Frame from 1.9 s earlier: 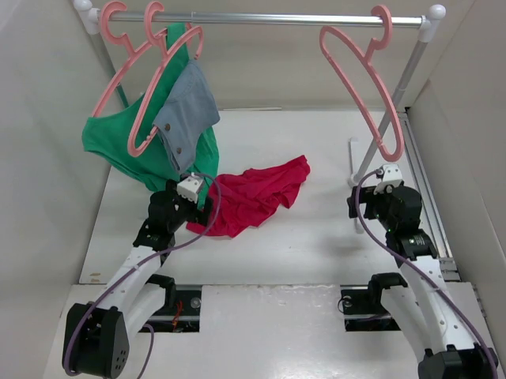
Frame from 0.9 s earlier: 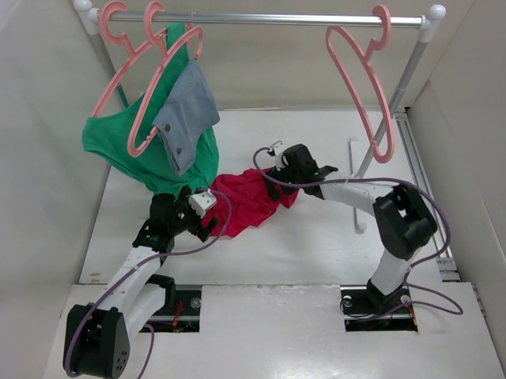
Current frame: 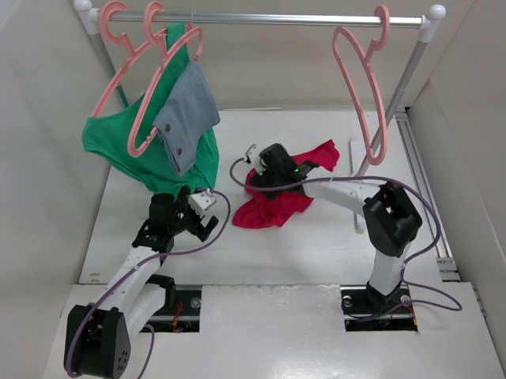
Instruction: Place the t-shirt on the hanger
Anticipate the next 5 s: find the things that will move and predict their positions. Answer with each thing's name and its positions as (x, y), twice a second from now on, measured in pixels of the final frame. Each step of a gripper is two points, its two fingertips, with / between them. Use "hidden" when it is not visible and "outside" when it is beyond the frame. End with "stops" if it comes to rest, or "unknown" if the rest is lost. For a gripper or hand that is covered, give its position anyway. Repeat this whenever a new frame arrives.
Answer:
red t-shirt: (283, 186) (284, 187) (270, 199) (254, 215) (255, 216) (262, 219) stops
pink plastic hanger: (364, 85) (364, 87) (363, 85) (364, 86) (364, 84) (367, 85) (366, 84) (366, 84) (358, 77) (333, 70) (300, 85)
robot's left gripper: (198, 202)/(217, 223) (198, 202)/(217, 223) (199, 202)/(217, 224) (200, 202)/(218, 224) (200, 204)/(218, 226) (202, 190)/(218, 212) (203, 193)/(215, 216) (206, 194)/(216, 219) (208, 192)/(218, 217) (208, 192)/(218, 217) (212, 190)/(218, 211)
robot's right gripper: (268, 190)/(280, 175) (253, 198)/(261, 185) (246, 182)/(246, 182) (265, 172)/(265, 172) (289, 185)/(289, 185) (314, 229)/(338, 216) (283, 199)/(302, 174) (348, 83)/(392, 61) (360, 89)/(396, 74) (365, 92)/(366, 92) (323, 114)/(323, 114)

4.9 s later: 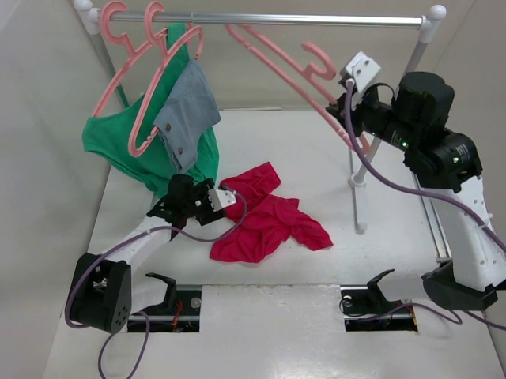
pink plastic hanger: (300, 82) (298, 101) (299, 127) (304, 178) (291, 225) (288, 229) (286, 221) (287, 218) (285, 215) stops
robot's left gripper: (211, 192)/(218, 210) (219, 198)/(221, 217) (222, 208)/(223, 210) (226, 186)/(227, 187) (227, 189)/(228, 191) (228, 188)/(229, 189) (230, 189)/(231, 190) (243, 184)/(244, 185) (255, 190)/(255, 192) (266, 180)/(267, 184) (259, 165)/(261, 200)
robot's right gripper: (329, 104)/(330, 104) (320, 129)/(320, 129) (317, 140)/(318, 140) (327, 190)/(328, 189) (309, 242)/(309, 242) (308, 237)/(308, 237) (308, 229)/(308, 228) (306, 230)/(306, 230) (301, 223)/(302, 223) (295, 219)/(296, 219) (303, 221)/(304, 221)

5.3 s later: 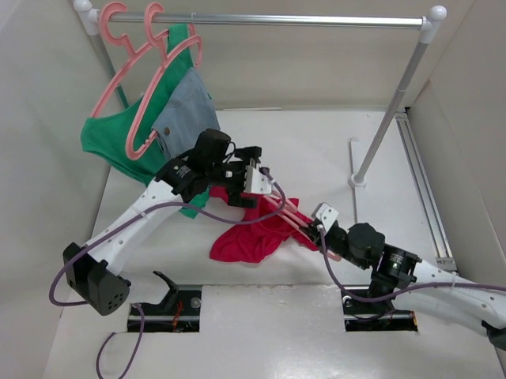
pink plastic hanger: (285, 213) (283, 213) (278, 211) (273, 210) (269, 216) (265, 224) (260, 226) (261, 223) (268, 205) (274, 190) (274, 183)
robot's left gripper: (261, 163)/(257, 198) (256, 195)/(252, 205) (254, 193)/(251, 203) (252, 201)/(248, 211) (248, 198)/(245, 209) (247, 203)/(243, 213) (248, 206)/(245, 216) (247, 206)/(244, 217) (246, 183)/(247, 193) (246, 168)/(249, 178) (241, 167)/(246, 176)
robot's right gripper: (299, 225)/(299, 225) (298, 225)/(299, 224) (290, 220)/(290, 220) (282, 227)/(298, 203) (291, 212)/(297, 204) (292, 203)/(302, 188) (275, 229)/(281, 214) (280, 235)/(281, 233) (312, 221)/(312, 221) (326, 212)/(326, 212) (328, 217)/(328, 217)

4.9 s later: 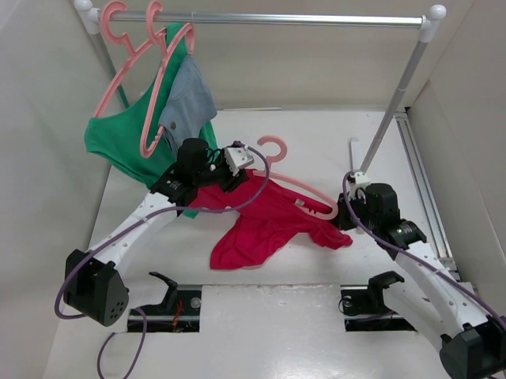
red t-shirt: (266, 219) (270, 220) (274, 221) (307, 213) (312, 213) (308, 214) (307, 215) (307, 215) (307, 213) (302, 206) (300, 208)
pink plastic hanger: (274, 182) (274, 188) (274, 187) (322, 173) (337, 183) (313, 198) (307, 207) (307, 206) (306, 201) (296, 185) (289, 186)
robot's left gripper: (242, 166)/(247, 175) (237, 168)/(241, 177) (237, 170)/(239, 180) (220, 168)/(220, 169) (241, 178)/(242, 184) (278, 167)/(278, 194) (276, 184)/(270, 203) (271, 195)/(264, 212) (269, 198)/(268, 202) (263, 183)/(262, 187) (259, 187)/(259, 191)
robot's right gripper: (328, 217)/(328, 217) (335, 211)/(335, 211) (338, 203)/(338, 203) (378, 201)/(378, 201) (355, 209)/(355, 209) (338, 216)/(338, 216) (333, 216)/(333, 216) (332, 217)/(332, 217) (333, 216)/(333, 216) (313, 223)/(331, 208) (298, 213)/(315, 196)

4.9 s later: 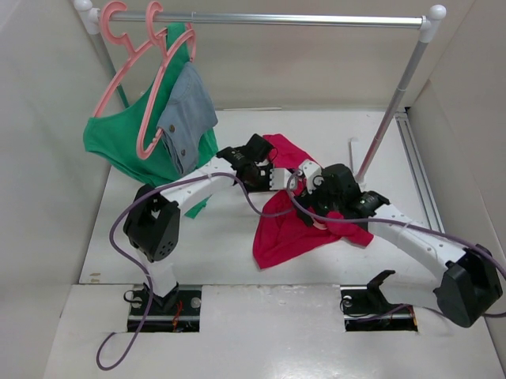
red t-shirt: (300, 208) (298, 208) (296, 208) (296, 207) (294, 212) (290, 218) (286, 224) (284, 224) stops
pink plastic hanger: (289, 186) (286, 187) (283, 184) (289, 180) (288, 186) (284, 195) (280, 203) (279, 202) (275, 201) (273, 207) (266, 220)
robot's left gripper: (260, 187)/(260, 191) (258, 191)/(258, 195) (257, 189)/(257, 193) (263, 168)/(263, 198) (241, 151)/(247, 178) (244, 166)/(246, 198) (255, 198)/(253, 206) (253, 199)/(253, 201) (251, 200)/(250, 202) (248, 201)/(247, 204) (244, 210)/(243, 212)
robot's right gripper: (297, 214)/(314, 196) (297, 215)/(315, 199) (298, 206)/(301, 204) (301, 201)/(304, 199) (305, 205)/(307, 203) (306, 211)/(306, 211) (306, 211)/(307, 210) (305, 210)/(305, 208) (305, 207)/(313, 193) (301, 209)/(306, 187) (300, 201)/(310, 192)

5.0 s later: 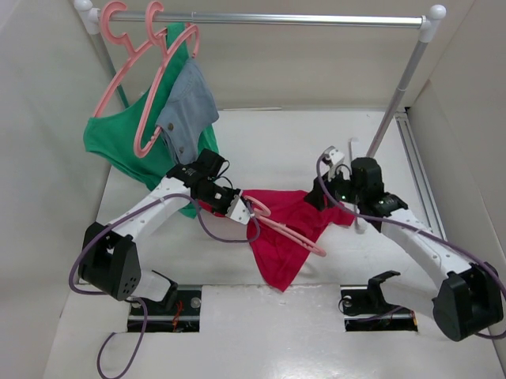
red t-shirt: (281, 224) (281, 224) (281, 224) (279, 220) (283, 222) (284, 222) (283, 224) (284, 225) (290, 226) (300, 221) (321, 208)
pink plastic hanger: (266, 220) (267, 220) (268, 215) (271, 187) (273, 190) (276, 194) (277, 199) (279, 199) (298, 202) (317, 191) (338, 163)
robot's left gripper: (244, 210)/(243, 212) (244, 209)/(243, 212) (244, 209)/(243, 212) (242, 180)/(242, 183) (243, 191)/(243, 194) (250, 191)/(250, 194) (256, 198)/(255, 201) (256, 195)/(255, 198) (267, 188)/(266, 190) (249, 163)/(249, 172) (242, 157)/(245, 179)
robot's right gripper: (302, 198)/(311, 190) (296, 238)/(306, 229) (311, 228)/(311, 228) (340, 205)/(340, 205) (344, 192)/(344, 192) (309, 196)/(313, 191) (303, 205)/(311, 184) (286, 203)/(286, 203) (307, 202)/(307, 201) (326, 201)/(326, 201) (340, 187)/(341, 186)

